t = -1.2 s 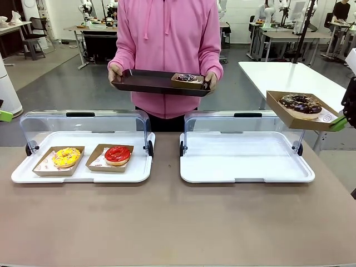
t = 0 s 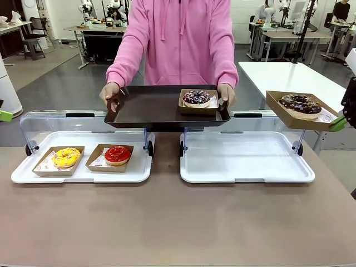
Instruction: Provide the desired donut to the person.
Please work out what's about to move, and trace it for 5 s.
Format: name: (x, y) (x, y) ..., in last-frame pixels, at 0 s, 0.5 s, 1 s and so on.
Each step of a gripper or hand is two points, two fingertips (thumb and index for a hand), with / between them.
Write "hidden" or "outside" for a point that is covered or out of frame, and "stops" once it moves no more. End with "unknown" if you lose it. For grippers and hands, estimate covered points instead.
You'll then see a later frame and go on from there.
chocolate donut in cardboard box: (302, 110) (264, 102) (226, 93) (182, 90) (153, 92) (145, 92) (145, 94) (144, 100) (144, 101) (149, 98) (158, 92)
sprinkled dark donut in cardboard box: (198, 101) (198, 101) (198, 101) (198, 101) (198, 101) (198, 101) (198, 101) (198, 101) (198, 101) (200, 97) (202, 90)
dark brown serving tray: (167, 106) (167, 106) (167, 106) (167, 106) (167, 106) (167, 106) (167, 106) (167, 106) (167, 106) (171, 103) (177, 96)
hand on the left: (108, 98)/(109, 106) (107, 98)/(109, 107) (107, 98)/(108, 107) (106, 98)/(108, 107) (106, 98)/(108, 107) (106, 98)/(108, 107) (106, 98)/(108, 107) (106, 98)/(108, 107) (106, 98)/(108, 107) (114, 95)/(115, 104) (126, 90)/(127, 99)
hand on the right: (225, 100)/(228, 107) (224, 100)/(228, 107) (224, 100)/(228, 107) (224, 100)/(228, 107) (224, 100)/(228, 107) (224, 101)/(228, 107) (224, 101)/(228, 107) (224, 101)/(228, 107) (224, 100)/(228, 107) (223, 95)/(227, 101) (221, 88)/(226, 92)
robot's right gripper: (332, 128)/(332, 128) (332, 128)/(332, 128) (275, 110)/(275, 111) (193, 99)/(193, 100) (165, 101)/(165, 101) (159, 102)/(159, 102) (159, 101)/(159, 102) (157, 99)/(157, 112) (156, 92)/(157, 110) stops

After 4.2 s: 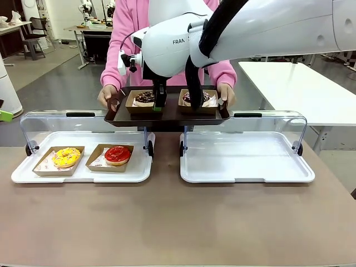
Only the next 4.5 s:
chocolate donut in cardboard box: (144, 101) (153, 96) (161, 90) (186, 86) (250, 87) (289, 96) (298, 100) stops
sprinkled dark donut in cardboard box: (198, 101) (201, 94) (203, 87) (215, 79) (253, 77) hidden hidden hidden hidden (287, 90)
dark brown serving tray: (167, 106) (173, 100) (179, 94) (201, 88) (253, 87) (289, 93) (295, 97) stops
hand on the left: (106, 98)/(108, 107) (119, 93)/(120, 102) (131, 88)/(132, 98) (164, 88)/(169, 96) (248, 88)/(256, 96) (300, 94)/(305, 102) (312, 99)/(315, 105) (289, 106)/(289, 113) (259, 115)/(257, 121) (229, 123)/(225, 130)
hand on the right: (224, 100)/(228, 107) (222, 92)/(227, 98) (220, 85)/(226, 89) (227, 75)/(234, 78) (251, 72)/(258, 72) outside outside outside outside outside
robot's right gripper: (156, 91)/(157, 110) (156, 92)/(158, 111) (155, 92)/(157, 111) (155, 92)/(157, 111) (155, 91)/(157, 110) (212, 78)/(208, 96) (298, 94)/(293, 116) (314, 100)/(309, 117) (318, 96)/(308, 110) (319, 92)/(306, 106)

